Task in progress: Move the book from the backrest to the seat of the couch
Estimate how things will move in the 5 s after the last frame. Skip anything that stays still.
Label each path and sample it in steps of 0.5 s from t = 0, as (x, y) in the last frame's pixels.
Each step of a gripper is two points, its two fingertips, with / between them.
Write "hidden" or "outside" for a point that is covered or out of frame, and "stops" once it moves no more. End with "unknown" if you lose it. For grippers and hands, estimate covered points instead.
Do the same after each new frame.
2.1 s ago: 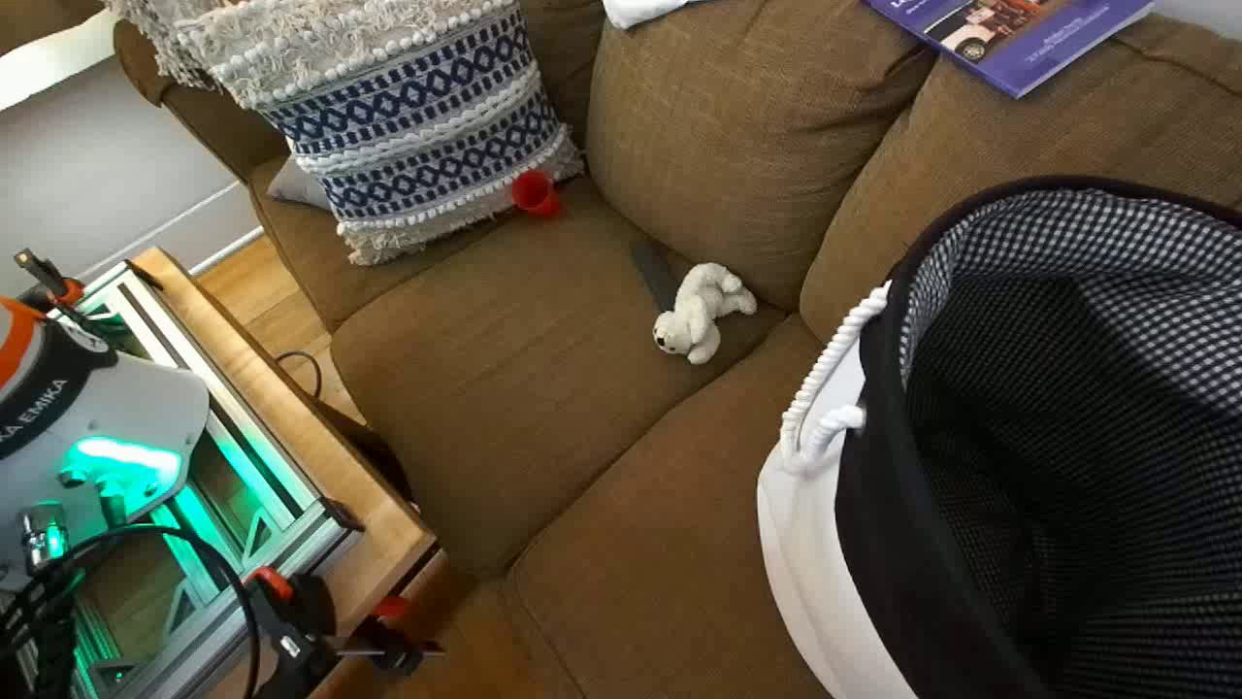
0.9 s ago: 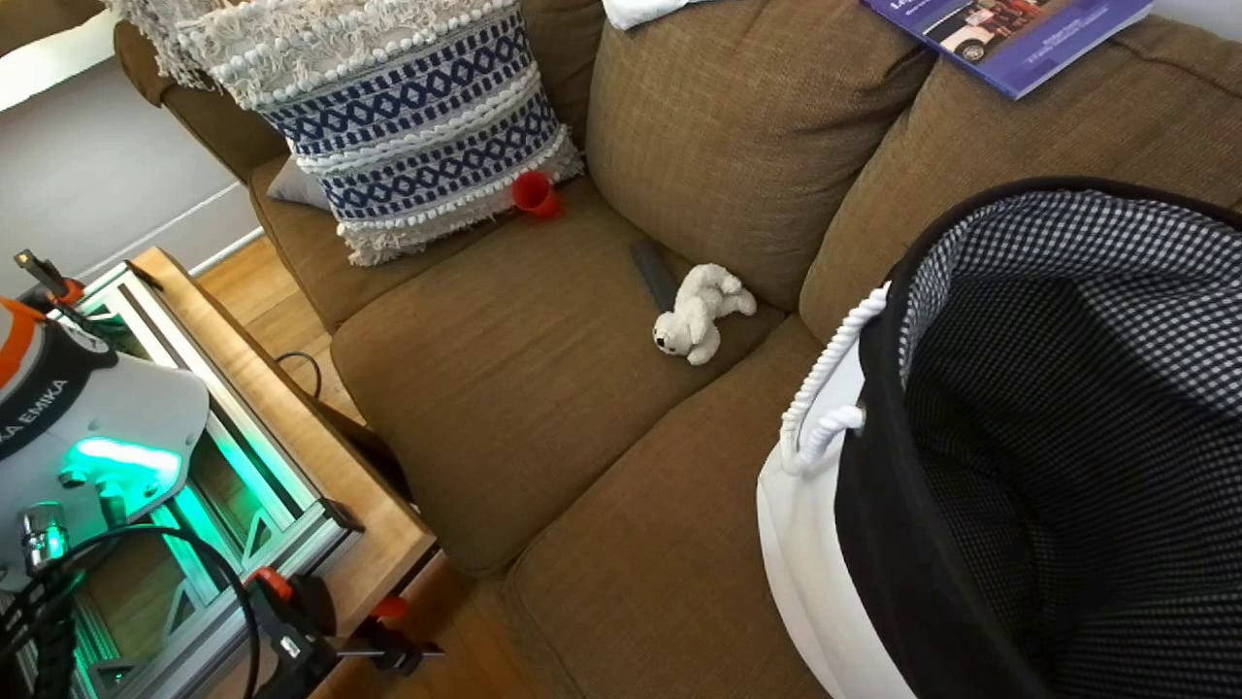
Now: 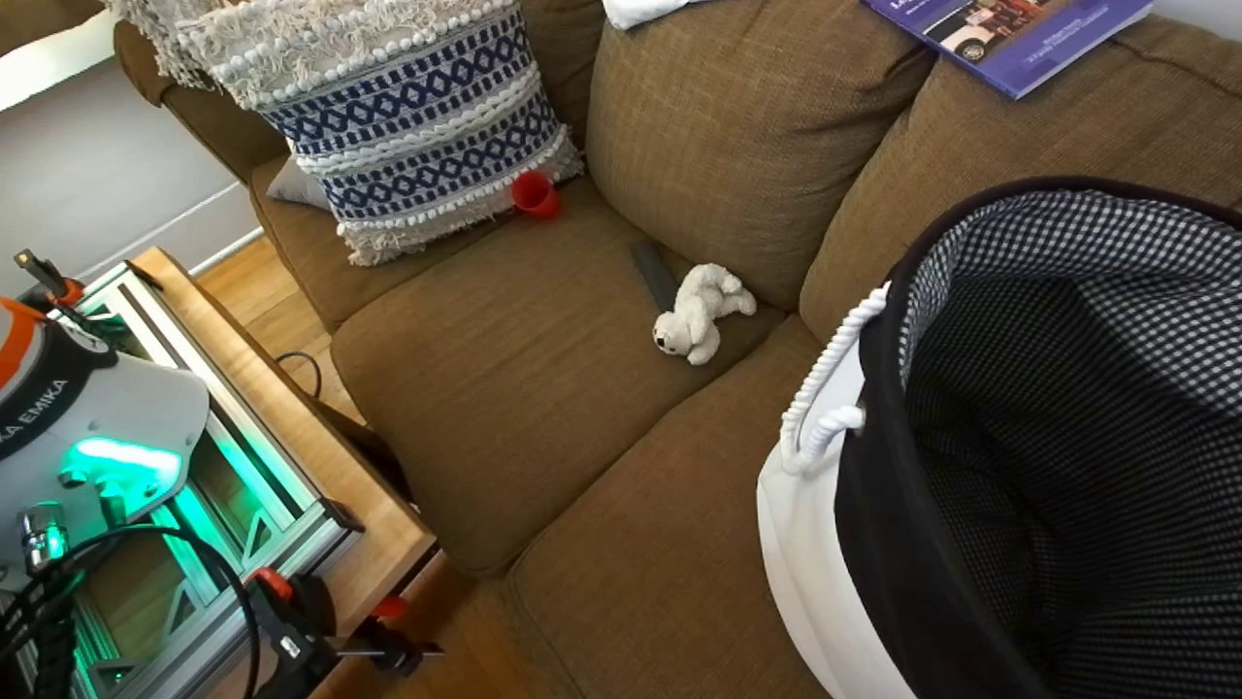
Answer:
gripper: outside outside outside outside outside outside outside outside outside outside outside/(886, 18)

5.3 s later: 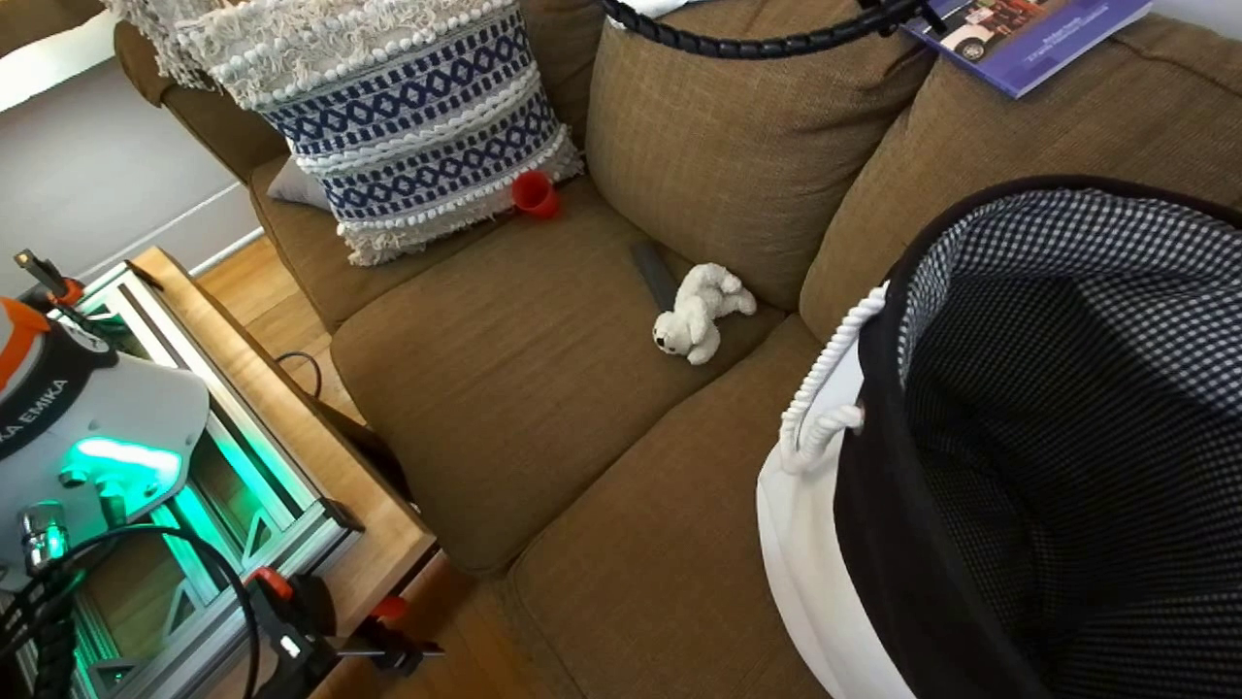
purple book: (997, 14) (997, 14) (997, 14) (997, 14) (997, 14) (997, 14) (1008, 5) (1021, 0) (1029, 0) hidden (972, 3)
gripper: outside/(945, 25) outside/(967, 3) outside/(963, 29) outside/(937, 56) outside/(941, 81) outside/(923, 69) outside/(962, 47) outside outside outside outside

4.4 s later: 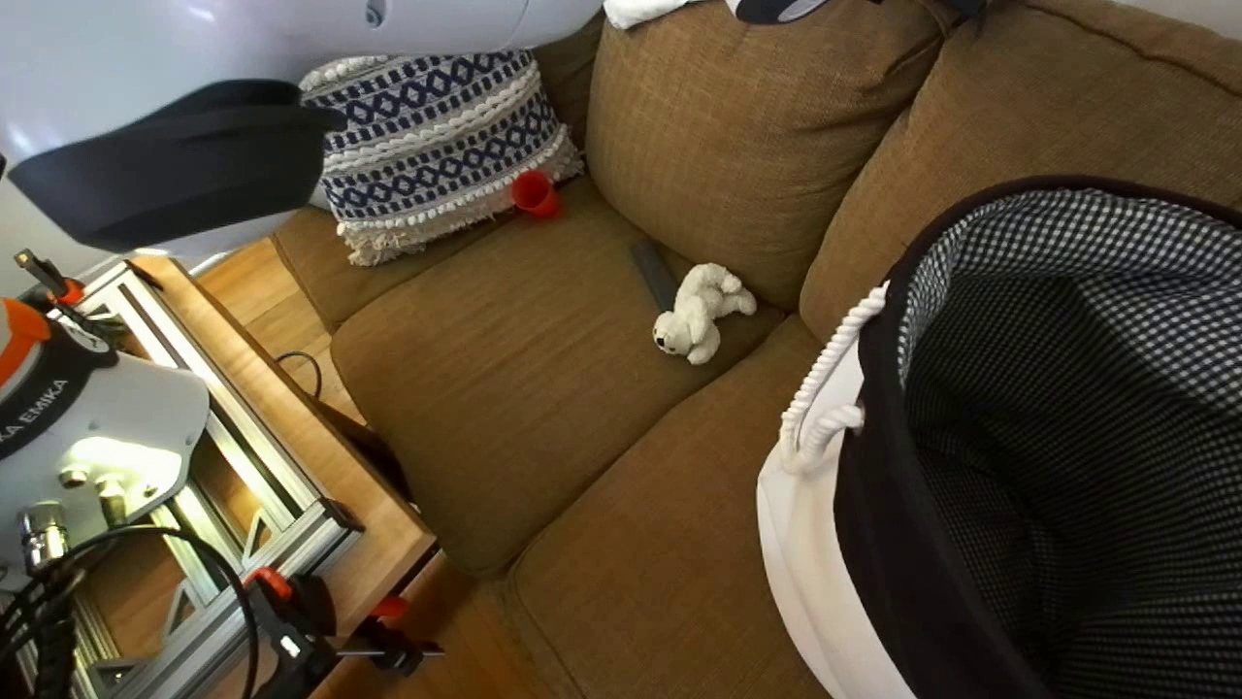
purple book: hidden (980, 0) (925, 18) (876, 33) (850, 38) (772, 77) (634, 156) (546, 212) (571, 214) (592, 207) (603, 210)
gripper: outside outside outside outside outside (711, 20)/(704, 29) (531, 129)/(524, 134) (524, 156)/(517, 161) (552, 177)/(546, 182) (569, 164)/(564, 169) (587, 171)/(582, 176)

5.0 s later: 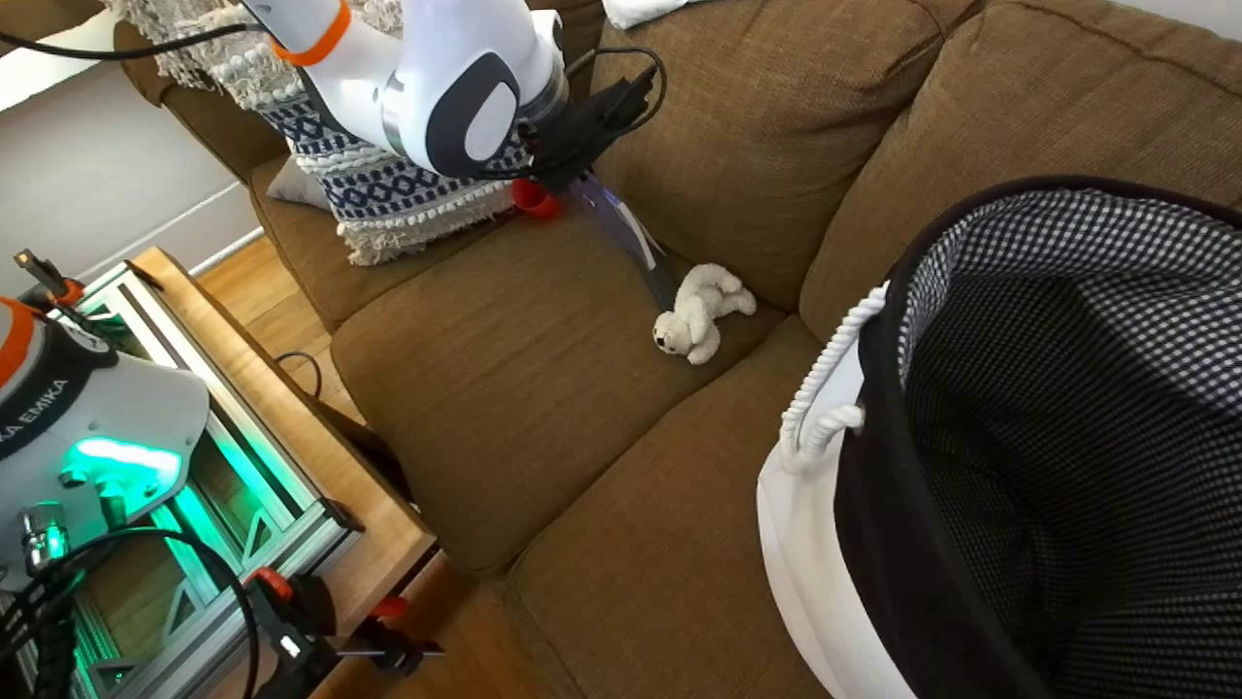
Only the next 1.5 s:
purple book: (603, 210) (581, 229) (550, 248) (545, 252)
gripper: (587, 171)/(582, 176) (569, 191)/(565, 195) (522, 224)/(506, 237) (488, 214)/(449, 244)

